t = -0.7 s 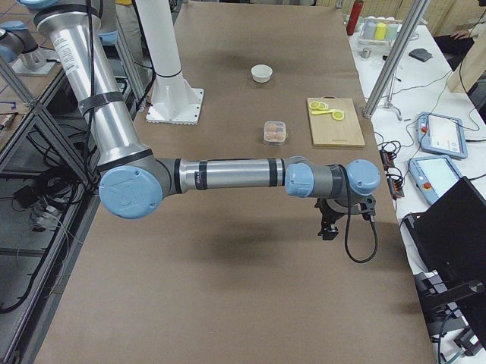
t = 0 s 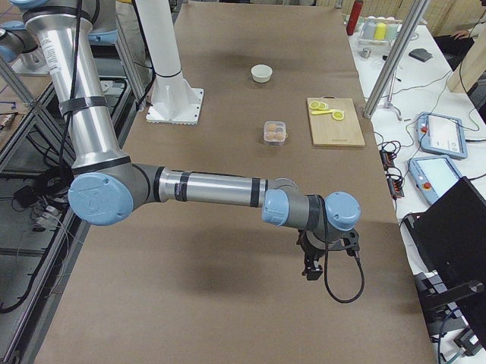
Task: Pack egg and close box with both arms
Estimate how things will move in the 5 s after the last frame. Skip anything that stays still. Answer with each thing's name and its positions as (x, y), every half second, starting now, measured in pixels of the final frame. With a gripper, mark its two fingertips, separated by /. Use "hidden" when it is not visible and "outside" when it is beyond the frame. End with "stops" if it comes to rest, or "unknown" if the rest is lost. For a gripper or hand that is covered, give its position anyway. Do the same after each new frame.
robot's right gripper: (300, 246)/(305, 274) (300, 247)/(305, 275) (288, 257)/(293, 285) (279, 253)/(280, 281) (279, 246)/(277, 273) (281, 236)/(279, 262) stops

